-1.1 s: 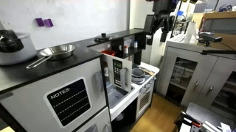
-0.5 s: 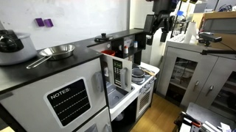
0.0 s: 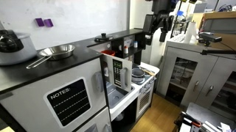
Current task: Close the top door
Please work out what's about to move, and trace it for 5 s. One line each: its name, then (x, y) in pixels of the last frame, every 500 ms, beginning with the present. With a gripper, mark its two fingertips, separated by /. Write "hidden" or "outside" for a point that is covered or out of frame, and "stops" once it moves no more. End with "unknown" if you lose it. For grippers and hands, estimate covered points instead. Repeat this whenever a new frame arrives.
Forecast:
gray toy microwave door: (111, 69) (111, 69) (111, 69) (111, 69) (111, 69) (111, 69) (112, 67) (115, 64) (115, 60) (115, 58) (114, 57)
gripper: (161, 42)/(149, 45) (152, 46)/(140, 51) (141, 46)/(129, 52) (131, 48)/(118, 56) (122, 57)/(111, 68) (115, 62)/(104, 76) (116, 67)/(108, 81) (122, 67)/(118, 79) (126, 59)/(122, 70) (128, 54)/(124, 65) (125, 51)/(121, 62)

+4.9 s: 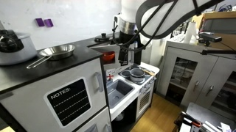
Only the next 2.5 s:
gray toy microwave door: (114, 57) (112, 56) (111, 55) (109, 54) stops
gripper: (126, 52)/(122, 62) (125, 48)/(120, 57) (123, 47)/(117, 56) (120, 46)/(114, 54) stops

